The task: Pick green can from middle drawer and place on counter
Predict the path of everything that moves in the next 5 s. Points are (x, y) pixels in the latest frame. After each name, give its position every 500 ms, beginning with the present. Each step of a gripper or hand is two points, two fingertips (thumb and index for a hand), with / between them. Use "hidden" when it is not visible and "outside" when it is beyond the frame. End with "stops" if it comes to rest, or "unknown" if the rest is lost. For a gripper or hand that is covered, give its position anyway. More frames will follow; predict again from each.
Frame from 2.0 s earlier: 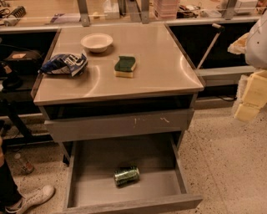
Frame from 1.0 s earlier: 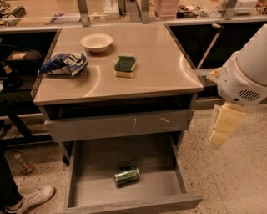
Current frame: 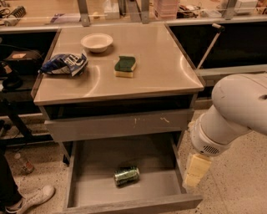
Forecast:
robot gripper with yellow fingers: (187, 188)/(189, 126) (183, 191)/(186, 131) (171, 198)/(175, 142) (165, 199)/(169, 145) (160, 199)/(164, 147) (155, 197)/(159, 147) (147, 193)/(149, 147) (137, 189)/(137, 145) (132, 190)/(132, 147) (129, 190)/(129, 148) (127, 189)/(126, 148)

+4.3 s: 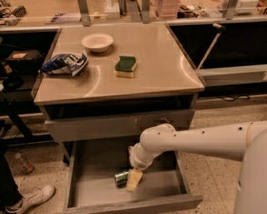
green can: (126, 176) (126, 176) (126, 176) (126, 176) (126, 176) (126, 176) (126, 176) (126, 176) (126, 176) (129, 175) (139, 177)
robot gripper with yellow fingers: (130, 191)/(130, 148) (128, 189)/(127, 148) (127, 190)/(126, 150) (128, 191)/(127, 152) (129, 193)/(128, 155) (127, 192)/(126, 157) (125, 191)/(124, 159) (124, 185)/(123, 166) (123, 184)/(123, 168) (127, 184)/(127, 167) (136, 187)/(138, 168)

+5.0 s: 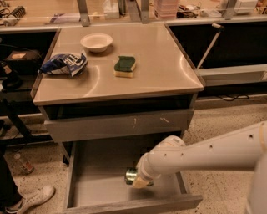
green can: (139, 177) (152, 176) (160, 168) (162, 168) (164, 154) (166, 131) (168, 107) (170, 101) (171, 88) (173, 76) (173, 67)
robot gripper with yellow fingers: (136, 187)/(138, 168) (146, 186)/(150, 167) (154, 178)/(159, 160) (156, 178)/(160, 160) (157, 164)/(162, 145) (158, 141)/(164, 123) (158, 117)/(166, 98) (159, 111)/(167, 93) (161, 97)/(169, 80) (163, 83)/(171, 67) (163, 74)/(171, 59)

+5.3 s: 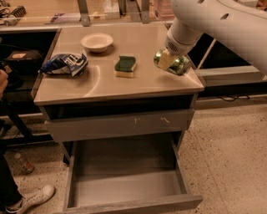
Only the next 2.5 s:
green can: (172, 63) (165, 59) (155, 59) (156, 59) stops
robot gripper with yellow fingers: (162, 69)/(170, 54) (155, 65)/(163, 51) (146, 66)/(154, 51) (147, 66)/(155, 51) (148, 65)/(156, 50) (149, 65)/(156, 48)
human hand: (1, 70)/(6, 76) (5, 70)/(8, 66) outside outside outside outside

